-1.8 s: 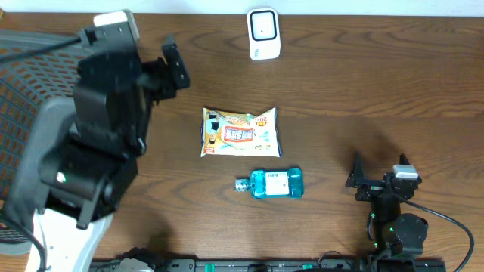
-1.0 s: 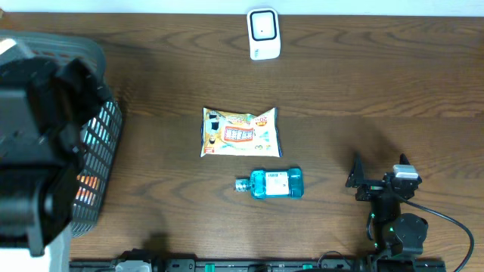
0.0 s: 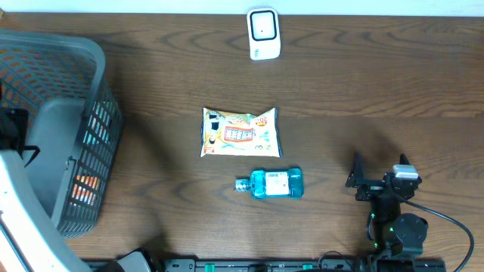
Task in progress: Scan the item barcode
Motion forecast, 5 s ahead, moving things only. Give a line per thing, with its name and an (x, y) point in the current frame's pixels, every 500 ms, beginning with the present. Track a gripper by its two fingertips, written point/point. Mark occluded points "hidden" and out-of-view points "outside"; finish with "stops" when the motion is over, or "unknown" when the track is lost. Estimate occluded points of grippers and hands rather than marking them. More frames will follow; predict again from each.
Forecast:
small orange box: (85, 189) (85, 189) (85, 189) (85, 189) (85, 188) (76, 179) (59, 133) (126, 95) (194, 112) (262, 128) (303, 138)
robot's left gripper: outside/(4, 132) (25, 176)/(37, 140) (47, 179)/(62, 152) (71, 194)/(84, 171) (78, 191)/(85, 178) (72, 179)/(73, 178) (34, 117)/(35, 115) (123, 77)/(124, 75) (250, 78)/(252, 77) (301, 124)/(306, 125) (293, 102)/(321, 110)

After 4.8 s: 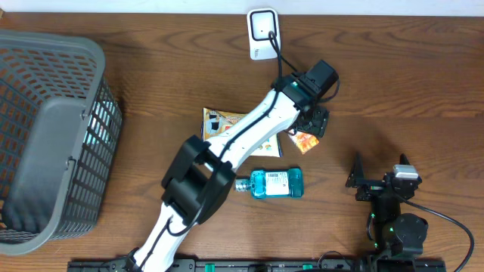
grey plastic basket: (50, 138) (50, 138) (50, 138) (50, 138) (50, 138) (50, 136) (53, 132) (54, 131) (52, 128) (49, 126) (48, 124)
robot's left gripper: (294, 121)/(319, 128) (228, 44)/(273, 47) (28, 94)/(48, 47) (48, 142)/(23, 104) (79, 134)/(51, 113) (101, 139)/(79, 124) (104, 139)/(88, 127) (92, 139)/(88, 136) (56, 139)/(55, 138) (53, 110)/(54, 109) (86, 102)/(87, 101)

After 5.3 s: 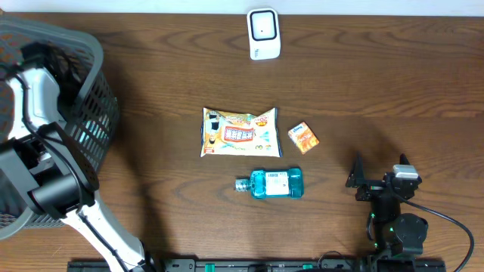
mint green packet: (91, 128) (88, 131) (78, 134) (74, 135) (72, 139) (72, 141) (70, 141) (40, 102) (91, 65) (248, 87) (328, 113)
robot's left gripper: (103, 114)/(104, 113) (93, 126)/(94, 125) (56, 131)/(70, 116) (42, 129)/(75, 107) (53, 142)/(88, 128) (53, 139)/(87, 125) (67, 136)/(82, 130) (22, 113)/(38, 105) (89, 52)/(105, 47) (265, 71)/(279, 76) (323, 105)/(334, 111)

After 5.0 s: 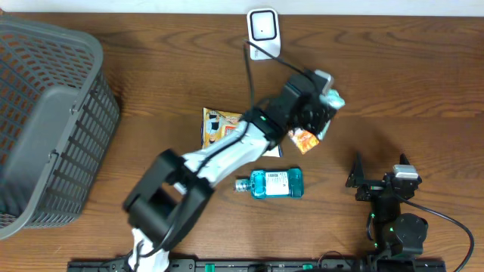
mint green packet: (328, 113) (330, 117) (331, 121) stops
robot's left gripper: (323, 105)/(334, 111) (318, 110)/(340, 119) (260, 41)/(291, 54) (145, 4)/(195, 20) (93, 19)/(150, 34) outside/(82, 102) outside/(73, 228) outside outside outside outside
robot's right gripper: (358, 153)/(400, 155) (358, 153)/(400, 155) (358, 153)/(400, 155) (358, 153)/(400, 155) (358, 153)/(400, 155) (358, 153)/(400, 155) (358, 153)/(400, 155) (358, 153)/(400, 155) (357, 152)/(395, 155) (360, 149)/(380, 158) (328, 164)/(346, 160)

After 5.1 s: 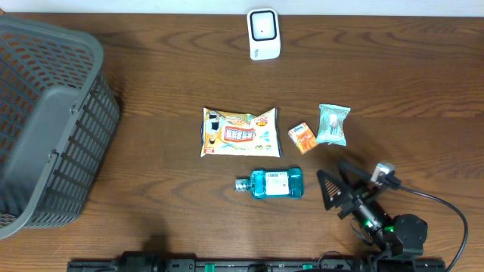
blue mouthwash bottle: (271, 184) (271, 184) (271, 184) (271, 184) (271, 184) (271, 184) (275, 184) (284, 184) (285, 186) (278, 190) (280, 191)
robot's left gripper: outside outside/(71, 203) (62, 154)/(120, 146) (83, 152)/(134, 145) (135, 146)/(177, 155) (144, 159)/(183, 169) stops
robot's right gripper: (320, 172)/(338, 163) (307, 192)/(324, 171) (317, 189)/(346, 173) (296, 180)/(328, 162) (257, 194)/(287, 167) (242, 201)/(263, 172) (233, 205)/(249, 172) (242, 197)/(245, 189) (246, 200)/(256, 177) (252, 220)/(258, 184) (255, 216)/(261, 180)

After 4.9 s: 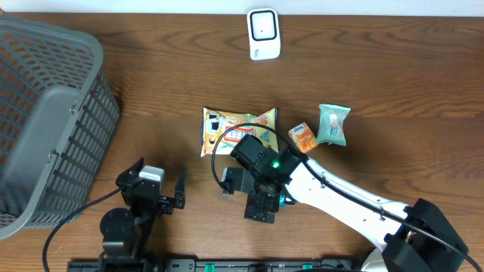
blue mouthwash bottle: (278, 190) (287, 196) (292, 200) (279, 191) (256, 173) (240, 150) (249, 140) (259, 137) (265, 140) stops
yellow printed wipes pack: (240, 133) (240, 133) (240, 133) (240, 133) (240, 132) (237, 124) (236, 120) stops
robot's right gripper: (253, 216)/(259, 179) (264, 208)/(267, 189) (265, 199)/(267, 193) (244, 179)/(246, 172) (228, 162)/(230, 155) (234, 136)/(237, 129) (244, 119)/(250, 114) (265, 114)/(273, 115) (264, 115)/(278, 118) (250, 111)/(289, 112) (261, 104)/(305, 93)

